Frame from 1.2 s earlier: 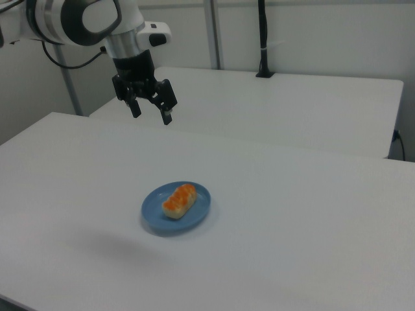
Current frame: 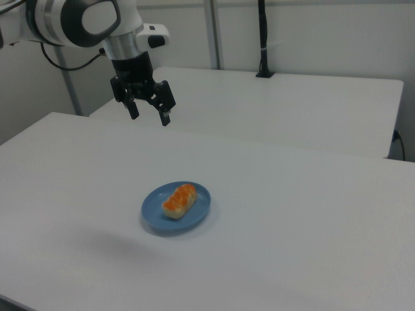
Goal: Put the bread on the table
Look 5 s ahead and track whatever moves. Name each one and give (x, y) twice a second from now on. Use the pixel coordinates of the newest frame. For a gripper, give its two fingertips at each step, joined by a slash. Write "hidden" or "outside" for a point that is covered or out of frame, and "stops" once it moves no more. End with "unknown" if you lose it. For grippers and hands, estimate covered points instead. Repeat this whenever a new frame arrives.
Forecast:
orange-topped bread roll: (180, 201) (180, 201) (180, 201) (180, 201) (180, 201) (181, 198) (184, 193) (197, 178) (208, 166) (208, 169) (207, 170)
gripper: (166, 124)/(138, 118) (167, 130)/(138, 125) (171, 152)/(142, 147) (187, 179)/(159, 174) (184, 197)/(159, 191) (180, 205)/(165, 201) (183, 191)/(177, 189) (202, 161)/(197, 160) (205, 171)/(199, 170) (210, 171)/(194, 167) (202, 147)/(180, 138)

